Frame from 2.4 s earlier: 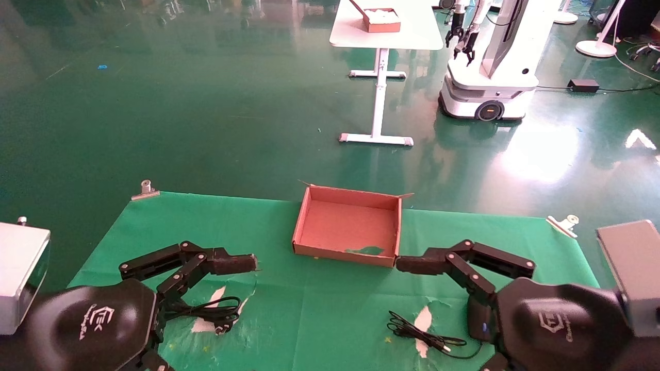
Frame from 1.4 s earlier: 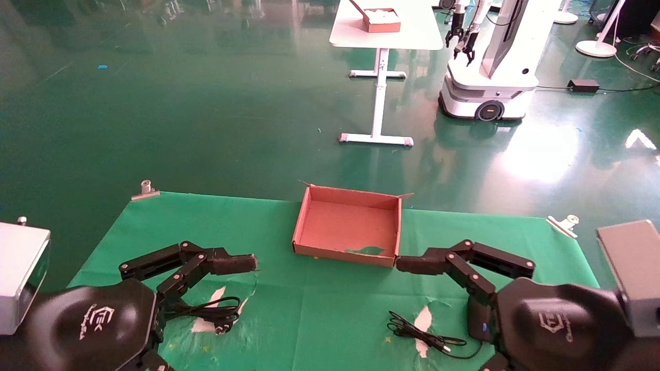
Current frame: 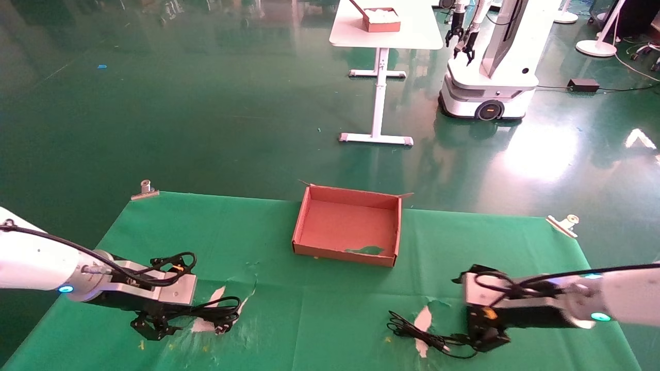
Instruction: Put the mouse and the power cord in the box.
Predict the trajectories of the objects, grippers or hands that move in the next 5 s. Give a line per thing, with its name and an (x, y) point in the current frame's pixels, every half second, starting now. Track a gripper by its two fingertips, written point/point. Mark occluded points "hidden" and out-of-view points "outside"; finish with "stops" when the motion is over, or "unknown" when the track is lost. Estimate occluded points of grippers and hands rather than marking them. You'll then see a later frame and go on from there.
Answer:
black wired mouse: (481, 317) (477, 320) (473, 323) (471, 324) (470, 324) (470, 324) (447, 296) (419, 261) (390, 226) (359, 230) (363, 235)
black coiled power cord: (201, 313) (201, 313) (201, 313) (201, 313) (201, 313) (203, 313) (220, 259) (242, 191) (263, 124) (290, 147) (322, 207)
robot's left gripper: (186, 324)/(197, 284) (181, 325)/(194, 287) (183, 328)/(195, 289) (183, 330)/(195, 291) (184, 327)/(195, 293) (189, 321)/(195, 300) (192, 312)/(194, 305) (218, 272)/(218, 267) (261, 160)/(259, 155) (287, 162)/(286, 157) (308, 203)/(308, 198)
robot's right gripper: (448, 323)/(450, 282) (434, 331)/(434, 291) (431, 341)/(430, 300) (425, 346)/(425, 304) (424, 343)/(423, 307) (421, 335)/(421, 314) (420, 326)/(420, 319) (440, 270)/(440, 268) (426, 178)/(426, 175) (376, 200)/(377, 198) (387, 205)/(387, 202)

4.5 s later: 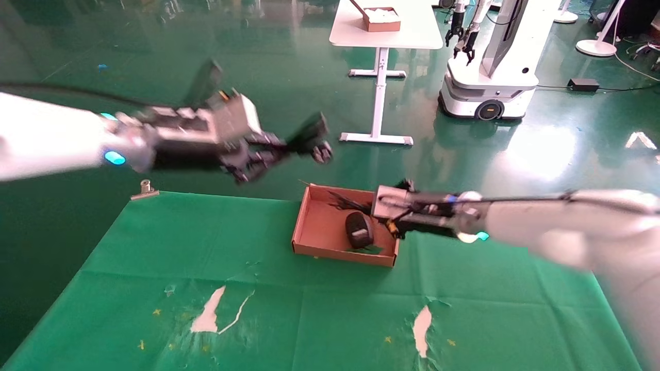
black coiled power cord: (290, 147) (322, 207) (333, 203) (354, 215) (359, 205) (361, 215) (353, 240) stops
robot's left gripper: (287, 162)/(286, 157) (308, 203)/(308, 198) (317, 202)/(316, 197) (336, 214)/(336, 209) (346, 218)/(346, 213) (350, 212)/(349, 204) (357, 250)/(350, 229) (353, 275)/(338, 239) (321, 296)/(305, 243) (262, 351)/(258, 268) outside/(244, 280)
robot's right gripper: (376, 200)/(377, 198) (387, 205)/(387, 202) (403, 190)/(408, 180) (446, 140)/(462, 113) (479, 124)/(498, 74) (466, 145)/(483, 91) (459, 154)/(480, 100) (446, 179)/(468, 124) (427, 230)/(445, 168) (406, 323)/(415, 242) (401, 370)/(405, 277)

